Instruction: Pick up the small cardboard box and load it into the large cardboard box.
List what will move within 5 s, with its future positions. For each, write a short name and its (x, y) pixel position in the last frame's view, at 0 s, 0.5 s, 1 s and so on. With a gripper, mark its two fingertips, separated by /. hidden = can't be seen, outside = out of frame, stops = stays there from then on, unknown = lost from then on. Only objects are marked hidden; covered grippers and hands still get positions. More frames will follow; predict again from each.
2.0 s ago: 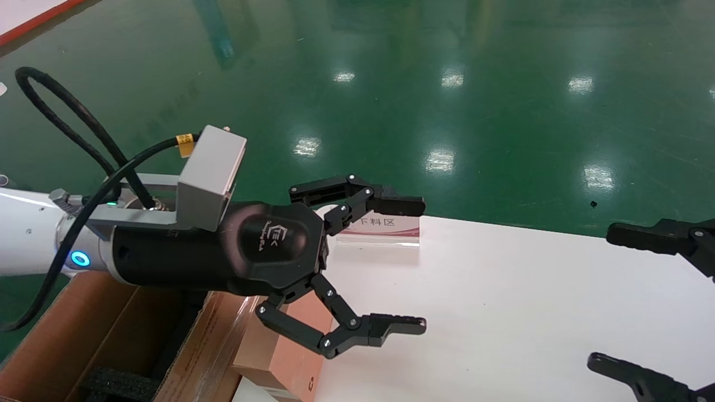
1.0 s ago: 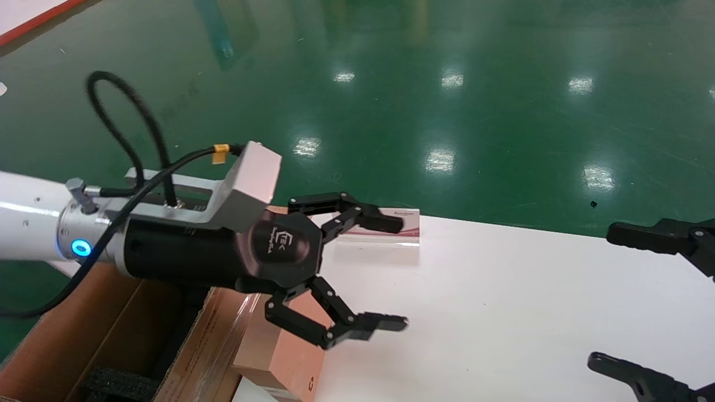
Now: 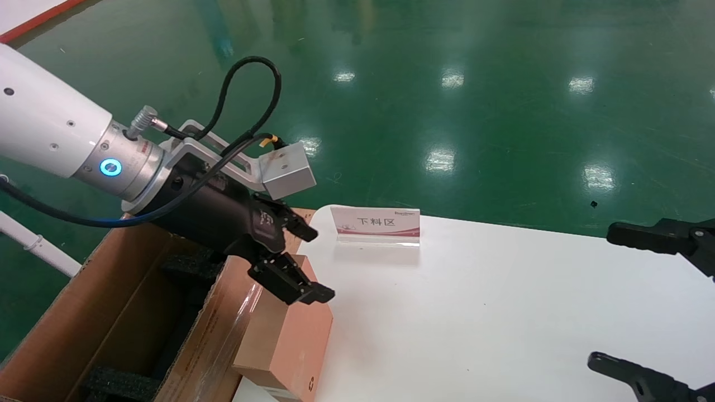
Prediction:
small cardboard box: (285, 337) (285, 337) (285, 337) (285, 337) (285, 337) (280, 336) (279, 337) (277, 338) (276, 336) (273, 299) (237, 184)
robot's left gripper: (333, 304)/(326, 251) (303, 322)/(293, 273) (278, 346)/(263, 297) (279, 355)/(262, 307) (290, 353)/(272, 307) (285, 351)/(267, 307) (281, 350)/(264, 306) (282, 348)/(266, 308) (281, 343)/(270, 315) (284, 291)/(277, 275) (237, 183)/(228, 168)
robot's right gripper: (684, 380)/(693, 256) (684, 380)/(693, 256) (684, 380)/(693, 256) (684, 380)/(693, 256) (684, 380)/(693, 256) (684, 380)/(693, 256) (684, 379)/(694, 256) (682, 377)/(692, 257) (668, 357)/(678, 266) (656, 325)/(661, 285) (654, 308)/(655, 299)

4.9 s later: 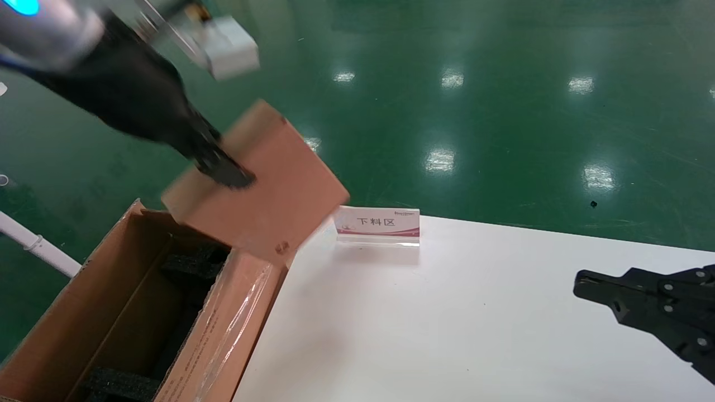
small cardboard box: (257, 186) (156, 175) (95, 270) (85, 301) (78, 305) (71, 308) (66, 309) (71, 302) (77, 294) (86, 290) (91, 298)
robot's left gripper: (253, 197)/(245, 182) (163, 188)/(152, 173) (111, 261)/(99, 248) (103, 289)/(91, 279) (104, 294)/(92, 285) (94, 307)/(81, 298) (85, 301)/(72, 292) (88, 296)/(75, 287) (94, 288)/(80, 279) (102, 285)/(89, 276) (106, 288)/(94, 280)
robot's right gripper: (654, 310)/(656, 297) (654, 306)/(655, 301) (654, 309)/(655, 298) (656, 327)/(661, 284) (668, 357)/(678, 266) (682, 376)/(691, 257) stops

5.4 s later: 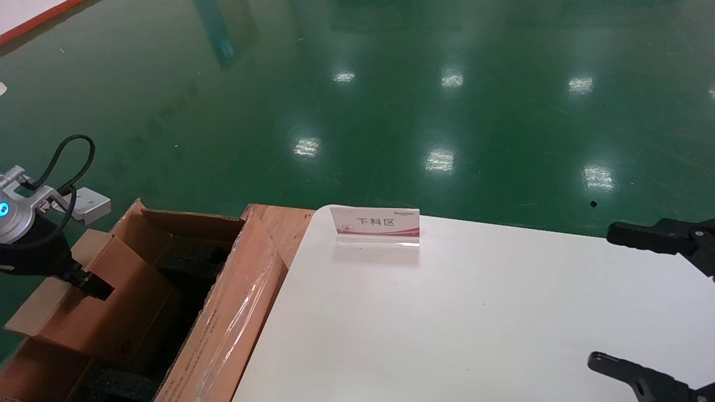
small cardboard box: (95, 305) (98, 312) (102, 320) (105, 323) (120, 326) (156, 336) stops
robot's left gripper: (106, 296)/(95, 290) (108, 307)/(98, 302) (107, 324)/(98, 319) (108, 332)/(97, 326) (110, 333)/(91, 324) (130, 316)/(100, 297) (201, 252)/(178, 220) (254, 209)/(235, 170) (308, 230)/(295, 186) (376, 271)/(368, 218) (429, 310)/(427, 239)

